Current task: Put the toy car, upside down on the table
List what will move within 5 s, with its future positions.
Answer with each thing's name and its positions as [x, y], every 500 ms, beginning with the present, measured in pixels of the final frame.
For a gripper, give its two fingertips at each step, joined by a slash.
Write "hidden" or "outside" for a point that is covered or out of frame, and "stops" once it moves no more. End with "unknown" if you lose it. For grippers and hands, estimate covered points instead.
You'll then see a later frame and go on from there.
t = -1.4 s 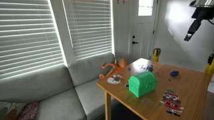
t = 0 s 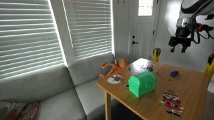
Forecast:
blue toy car: [174, 73] [174, 73] [174, 73] [174, 73] [174, 73] [174, 73] [174, 73] [174, 73] [174, 72] [177, 65] [175, 60]
gripper: [183, 53]/[173, 52] [185, 58]/[172, 57] [184, 58]/[171, 58] [180, 64]/[166, 61] [181, 69]/[167, 66] [184, 72]/[170, 69] [185, 73]/[170, 70] [182, 74]/[171, 72] [179, 73]/[173, 72] [181, 65]/[175, 64] [181, 58]/[175, 58]

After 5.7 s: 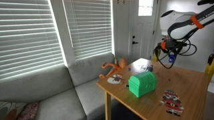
blue toy car: [172, 59] [169, 61] [169, 61] [167, 63] hidden hidden hidden hidden hidden hidden hidden
gripper: [175, 56]/[170, 56] [172, 58]/[167, 58] [172, 58]/[167, 58] [169, 60]/[164, 60] [164, 59]/[159, 59] [163, 60]/[158, 60] [163, 60]/[158, 60] [163, 60]/[158, 60] [161, 60]/[157, 60] [159, 60]/[155, 60] [159, 60]/[154, 60]

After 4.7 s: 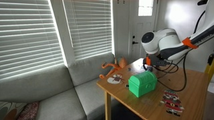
green treasure chest: [142, 84] [142, 84] [141, 85] [140, 86] [140, 87] stops
gripper: [159, 60]/[155, 60] [158, 61]/[154, 60] [156, 62]/[152, 62] [158, 67]/[153, 67] [161, 68]/[156, 68] [163, 71]/[158, 70] [166, 73]/[159, 72] [174, 72]/[160, 70] [176, 59]/[161, 60] [174, 52]/[161, 55] [172, 54]/[162, 57]

